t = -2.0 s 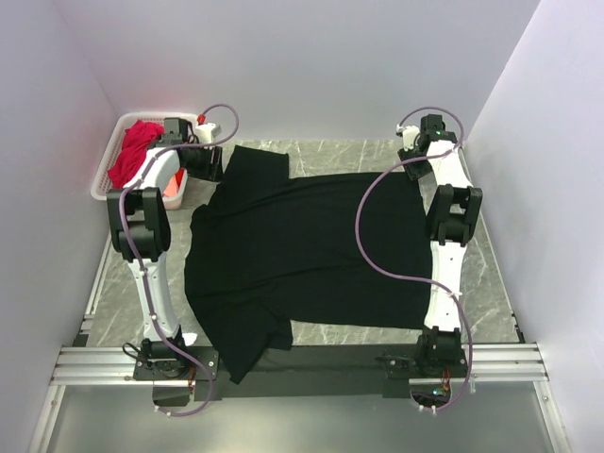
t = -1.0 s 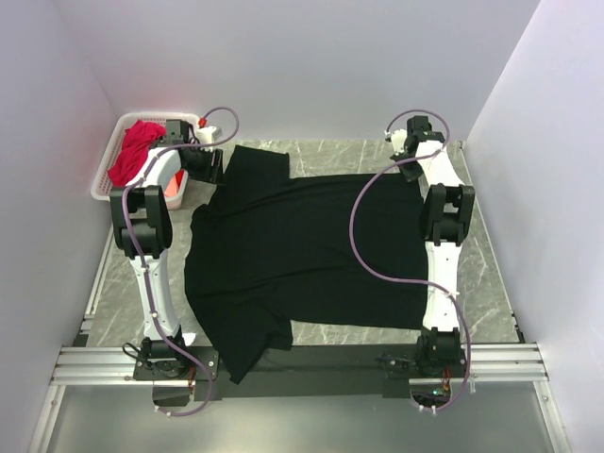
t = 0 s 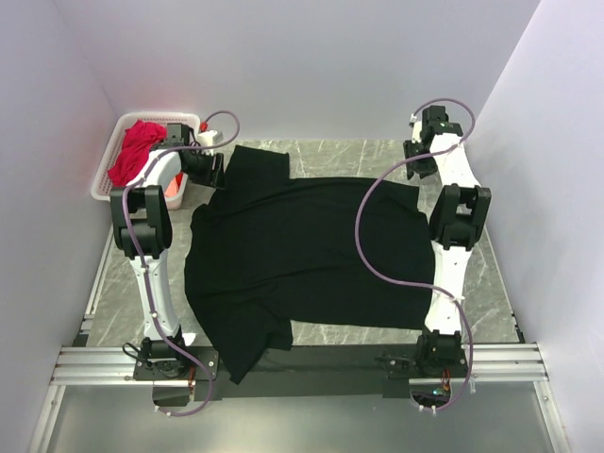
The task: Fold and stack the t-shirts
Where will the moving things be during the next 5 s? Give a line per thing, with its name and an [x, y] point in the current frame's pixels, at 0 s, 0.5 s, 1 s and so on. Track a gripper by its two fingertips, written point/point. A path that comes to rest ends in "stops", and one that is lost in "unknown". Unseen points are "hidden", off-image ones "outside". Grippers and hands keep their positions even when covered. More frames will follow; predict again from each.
black t-shirt: [300, 257] [300, 257] [300, 257] [300, 257] [301, 254] [301, 249] [302, 243] [301, 247] [300, 255] [298, 263] [298, 263]
robot's left gripper: [215, 185]/[227, 187] [215, 185]/[227, 187] [214, 180]/[226, 182] [227, 179]/[236, 181] [233, 174]/[233, 174] [226, 155]/[226, 155] [221, 147]/[221, 147] [216, 154]/[216, 154] [214, 178]/[214, 178] [214, 202]/[214, 202] [213, 201]/[213, 201]
robot's right gripper: [408, 179]/[419, 178] [409, 192]/[419, 192] [412, 193]/[412, 193] [412, 192]/[412, 192] [416, 176]/[416, 176] [420, 160]/[420, 160] [421, 151]/[421, 151] [419, 162]/[419, 162] [420, 175]/[420, 175] [417, 196]/[417, 196] [419, 191]/[419, 191]

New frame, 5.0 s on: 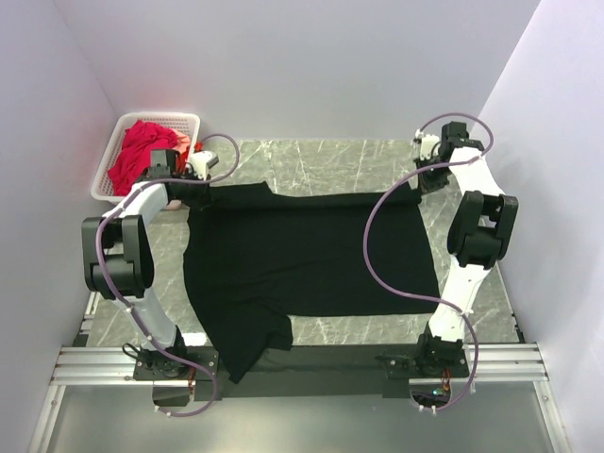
robot's left gripper: [213, 202]/[213, 202] [209, 207]/[221, 214] [210, 175]/[223, 180] [209, 192]/[223, 196] [206, 193]/[220, 198] [209, 194]/[219, 197] [219, 182]/[219, 182] [217, 173]/[228, 176] [225, 168]/[239, 172] [228, 172]/[242, 177] [230, 173]/[239, 177]
robot's right gripper: [418, 195]/[418, 195] [414, 199]/[425, 197] [404, 189]/[416, 186] [405, 195]/[414, 192] [409, 187]/[419, 186] [408, 198]/[408, 198] [423, 183]/[423, 183] [416, 189]/[429, 187] [413, 191]/[422, 189] [412, 207]/[421, 205] [413, 204]/[424, 201]

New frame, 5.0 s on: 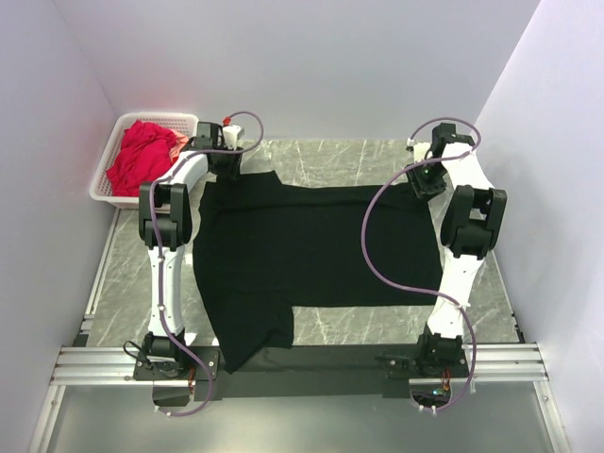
robot's left gripper: [230, 173]/[240, 177] [236, 176]/[236, 176] [236, 164]/[236, 164] [233, 213]/[233, 213] [232, 217]/[239, 228] [248, 204]/[255, 211] [255, 213]/[255, 213] [257, 212]/[257, 212] [255, 201]/[265, 215] [248, 204]/[253, 210] [250, 207]/[253, 212]
robot's right gripper: [413, 204]/[424, 201] [418, 203]/[418, 203] [419, 203]/[419, 203] [423, 211]/[423, 211] [425, 217]/[425, 217] [425, 213]/[425, 213] stops

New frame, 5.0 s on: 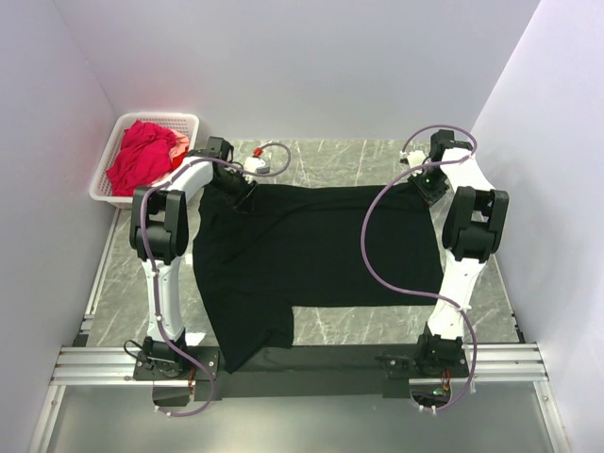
robot's left gripper: [250, 207]/[253, 212] [251, 209]/[255, 215] [252, 217]/[252, 217] [262, 244]/[262, 244] [255, 253]/[255, 253] [258, 244]/[258, 244] [259, 239]/[260, 240] [260, 240]/[260, 240] [260, 239]/[260, 239] [261, 236]/[261, 236] [257, 243]/[257, 243]
robot's right gripper: [425, 208]/[425, 208] [425, 208]/[425, 208] [425, 207]/[425, 207] [426, 211]/[426, 211] [431, 216]/[431, 216] [415, 199]/[420, 195] [407, 206]/[413, 201] [412, 207]/[412, 207] [408, 194]/[417, 187] [411, 203]/[411, 203] [419, 218]/[419, 218]

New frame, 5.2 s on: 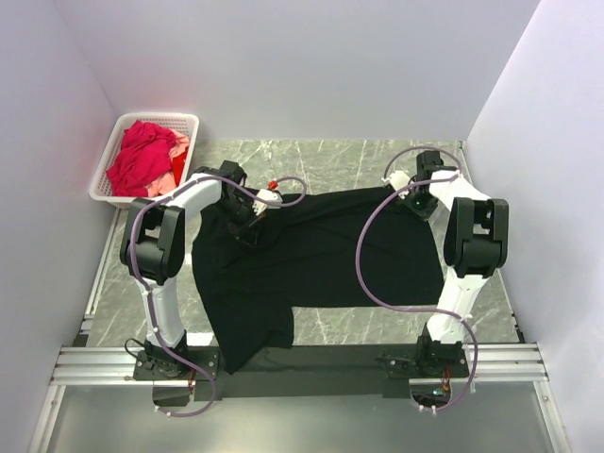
black t-shirt: [306, 259] [306, 259] [306, 259] [306, 259] [306, 260] [306, 260] [305, 259] [303, 255] [295, 245] [295, 245] [299, 241]
robot's left gripper: [256, 245]/[256, 245] [256, 245]/[256, 245] [257, 241]/[257, 241] [256, 241]/[256, 241] [252, 245]/[252, 245] [243, 233]/[246, 242] [224, 196]/[232, 200] [218, 195]/[227, 197] [221, 179]/[233, 181] [222, 191]/[234, 194] [221, 207]/[233, 211]
robot's right gripper: [421, 220]/[421, 220] [416, 199]/[430, 185] [410, 211]/[417, 203] [414, 212]/[414, 212] [419, 220]/[419, 220] [428, 204]/[434, 194] [407, 185]/[409, 183] [413, 190]/[414, 189] [421, 179]/[426, 177] [410, 191]/[414, 190] [416, 201]/[419, 199]

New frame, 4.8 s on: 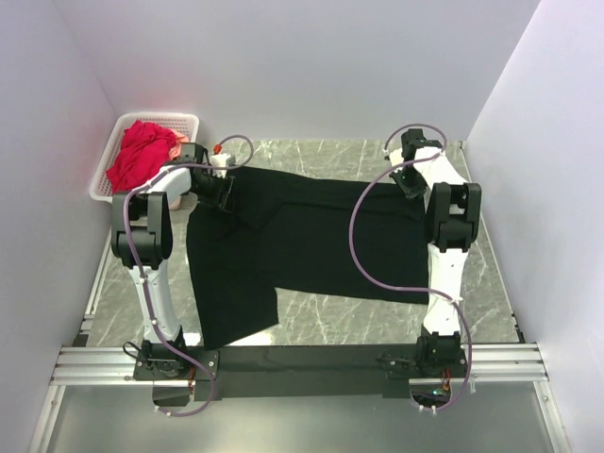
black t-shirt: [295, 245] [303, 237] [304, 237] [304, 237] [304, 237] [305, 237] [305, 236] [304, 232] [304, 224] [307, 211] [307, 210]
robot's left gripper: [222, 207]/[234, 211] [225, 201]/[237, 205] [207, 198]/[221, 209] [203, 245]/[212, 257] [201, 250]/[209, 263] [209, 265]/[213, 280] [212, 272]/[212, 272] [204, 278]/[204, 278] [203, 245]/[203, 245] [210, 209]/[210, 209] [205, 203]/[213, 211]
robot's right gripper: [411, 205]/[414, 203] [422, 190]/[427, 186] [424, 199]/[443, 186] [418, 292]/[427, 280] [420, 288]/[426, 279] [425, 283]/[425, 283] [427, 281]/[427, 281] [432, 278]/[432, 278] [435, 247]/[435, 247] [429, 214]/[429, 214] [420, 216]/[430, 207]

